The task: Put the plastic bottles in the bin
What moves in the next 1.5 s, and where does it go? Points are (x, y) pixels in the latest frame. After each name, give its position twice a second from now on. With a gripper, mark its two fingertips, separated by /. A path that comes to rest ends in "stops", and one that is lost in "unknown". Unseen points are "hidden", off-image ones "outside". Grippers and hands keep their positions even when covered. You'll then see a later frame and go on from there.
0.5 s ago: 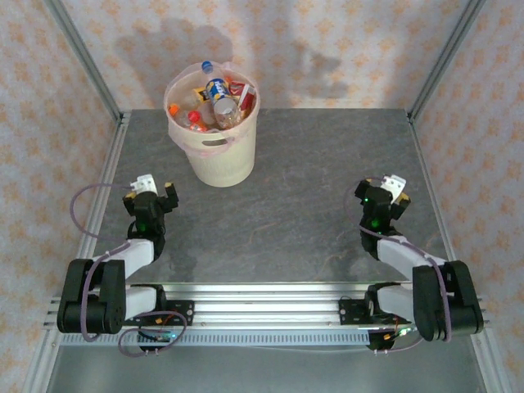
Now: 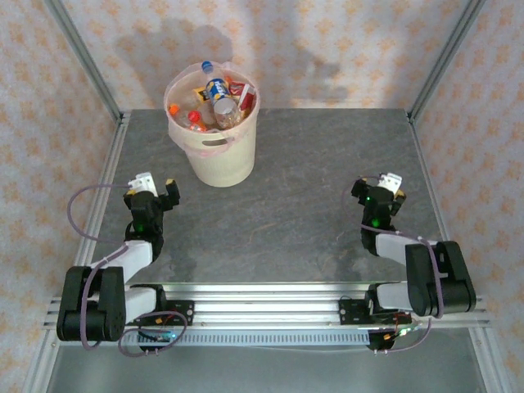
robot's left gripper: (138, 189)/(167, 181) (150, 189)/(179, 184) (161, 180)/(190, 179) (160, 181)/(189, 180)
robot's right gripper: (366, 178)/(394, 189) (359, 180)/(386, 189) (355, 177)/(382, 184) (355, 178)/(382, 184)

